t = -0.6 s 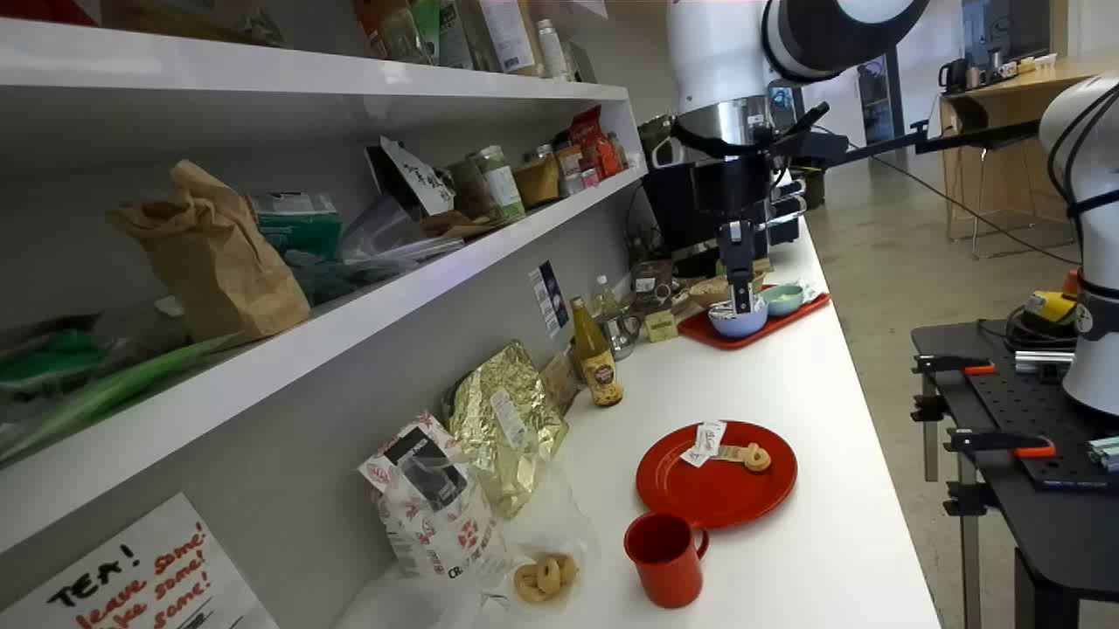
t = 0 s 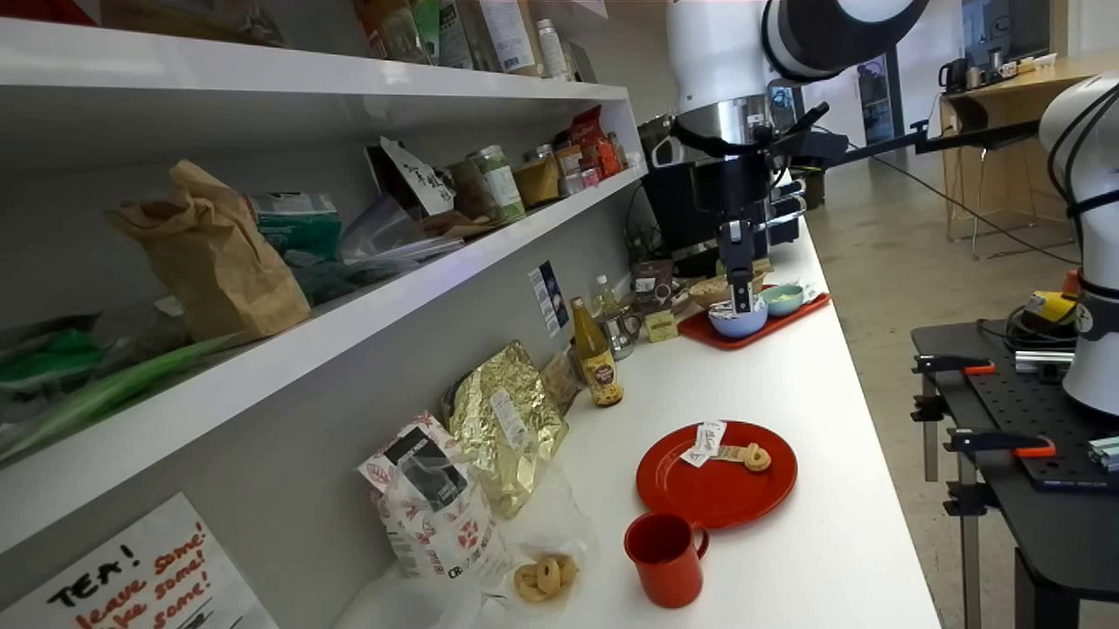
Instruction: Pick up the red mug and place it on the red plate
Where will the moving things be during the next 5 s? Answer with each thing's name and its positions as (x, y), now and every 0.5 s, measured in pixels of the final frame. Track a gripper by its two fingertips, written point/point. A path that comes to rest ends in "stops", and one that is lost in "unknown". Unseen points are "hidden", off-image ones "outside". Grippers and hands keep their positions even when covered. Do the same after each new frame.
gripper: (737, 293)/(740, 315) (709, 273)/(710, 296) (649, 295)/(645, 320) (626, 365)/(624, 397) (630, 425)/(630, 464) (624, 437)/(621, 476) (626, 448)/(622, 488) (639, 467)/(637, 509) (653, 482)/(654, 526) (657, 491)/(658, 536) (667, 503)/(669, 543)

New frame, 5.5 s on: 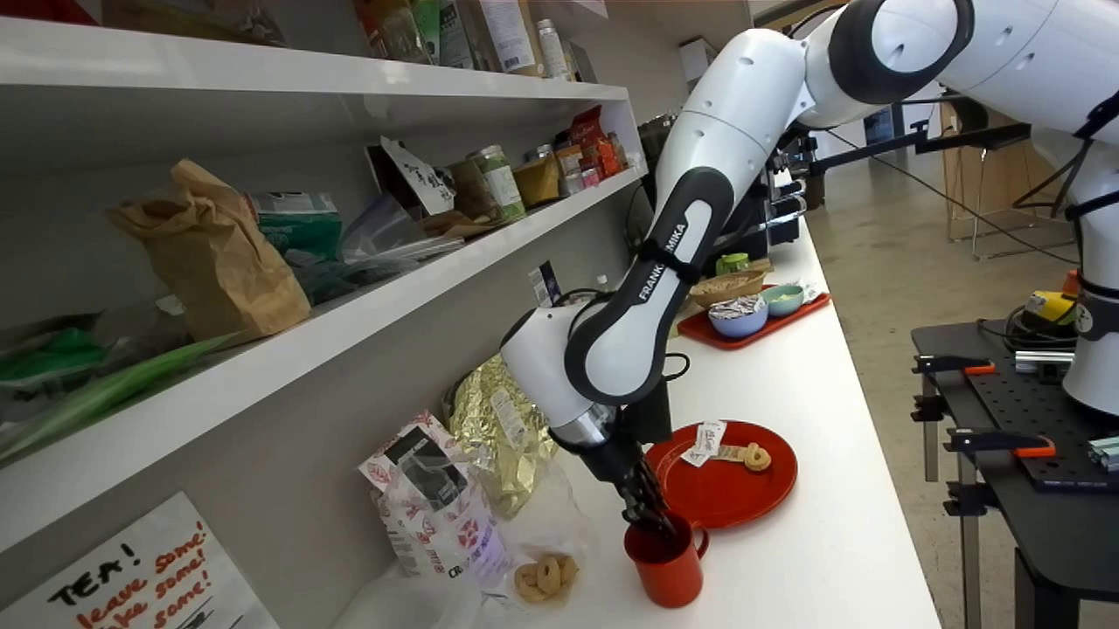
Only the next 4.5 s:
red mug: (666, 559) (660, 557) (619, 511) (603, 477) (638, 471) (673, 465) (702, 462) (713, 468) (713, 474) (705, 477)
gripper: (670, 520)/(671, 535) (664, 524)/(664, 527) (605, 475)/(604, 478) (611, 447)/(610, 450) (654, 429)/(654, 432) (686, 427)/(686, 430) (708, 438)/(708, 440) (719, 442)/(719, 445) (718, 449)/(717, 452) (713, 447)/(710, 459)

